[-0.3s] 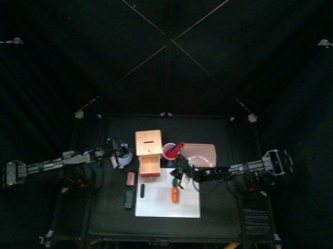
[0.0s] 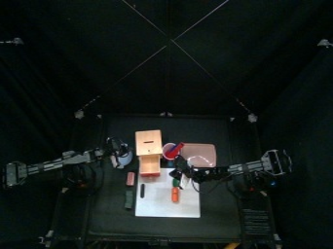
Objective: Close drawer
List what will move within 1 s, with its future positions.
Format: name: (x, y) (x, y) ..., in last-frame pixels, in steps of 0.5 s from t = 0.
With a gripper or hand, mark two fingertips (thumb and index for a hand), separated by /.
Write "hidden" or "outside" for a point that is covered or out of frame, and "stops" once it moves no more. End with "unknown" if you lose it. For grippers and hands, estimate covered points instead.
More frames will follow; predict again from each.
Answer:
left gripper: (114, 167)/(118, 166) (131, 140)/(134, 138) (143, 136)/(146, 133)
right gripper: (183, 189)/(180, 187) (168, 200)/(164, 197) (159, 199)/(155, 197)
hand on the left: outside (100, 247)/(106, 239) (108, 243)/(118, 233)

